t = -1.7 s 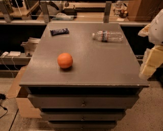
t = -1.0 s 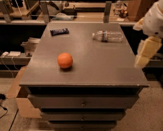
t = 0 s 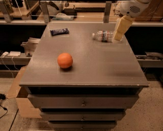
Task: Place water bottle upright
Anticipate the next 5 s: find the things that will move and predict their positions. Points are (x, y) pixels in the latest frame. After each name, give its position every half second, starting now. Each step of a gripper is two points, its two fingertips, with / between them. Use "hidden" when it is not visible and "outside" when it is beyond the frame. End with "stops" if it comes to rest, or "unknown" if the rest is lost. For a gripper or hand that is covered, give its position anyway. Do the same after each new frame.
robot gripper: (115, 42)/(113, 14) (111, 42)/(110, 17) (108, 42)/(107, 20) (105, 43)/(105, 22) (105, 43)/(105, 24) (104, 44)/(105, 25) (103, 46)/(103, 27) (102, 46)/(103, 29) (102, 44)/(103, 33) (102, 42)/(103, 35) (102, 42)/(103, 36)

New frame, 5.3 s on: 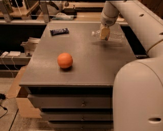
clear plastic water bottle: (108, 36) (105, 30) (101, 26) (98, 22) (98, 20) (99, 18) (100, 17) (98, 21) (99, 23) (100, 24) (101, 25)
robot gripper: (102, 40)/(102, 33) (98, 33)/(99, 27) (95, 27)/(96, 21) (93, 22)/(93, 17) (92, 19)/(93, 14) (93, 16)/(93, 11) (95, 15)/(95, 10) (93, 19)/(94, 15) (94, 21)/(95, 17) (95, 22)/(96, 17) (96, 23)/(98, 18)

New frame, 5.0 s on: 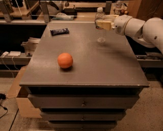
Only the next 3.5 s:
clear plastic water bottle: (101, 25) (101, 26) (101, 28) (102, 28) (103, 28) (105, 34) (111, 52) (116, 53)
robot gripper: (96, 23)/(98, 18) (97, 24)/(98, 19) (97, 25)/(99, 20) (97, 26)/(99, 21) (98, 26)/(100, 21) (97, 28)/(105, 19) (94, 32)/(116, 16) (94, 32)/(116, 16)

